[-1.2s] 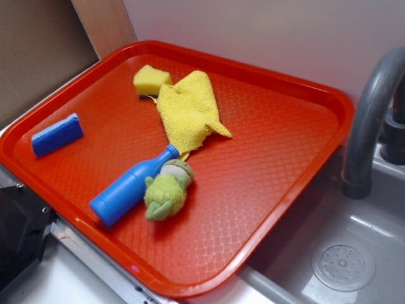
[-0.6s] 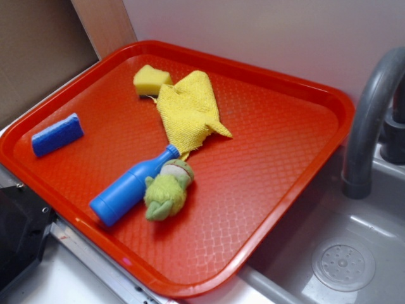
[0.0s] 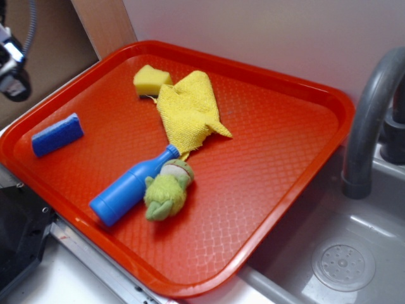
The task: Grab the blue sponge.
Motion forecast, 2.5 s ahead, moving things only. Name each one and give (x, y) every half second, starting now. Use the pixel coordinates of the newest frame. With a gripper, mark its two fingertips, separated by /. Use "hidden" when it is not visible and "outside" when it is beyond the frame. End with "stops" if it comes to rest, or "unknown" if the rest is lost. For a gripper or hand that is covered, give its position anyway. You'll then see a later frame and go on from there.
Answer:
robot's right gripper: (21, 60)/(29, 83) (39, 85)/(52, 109) (55, 115)/(67, 142) (58, 121)/(68, 146) (59, 120)/(68, 140) (57, 119)/(65, 134)

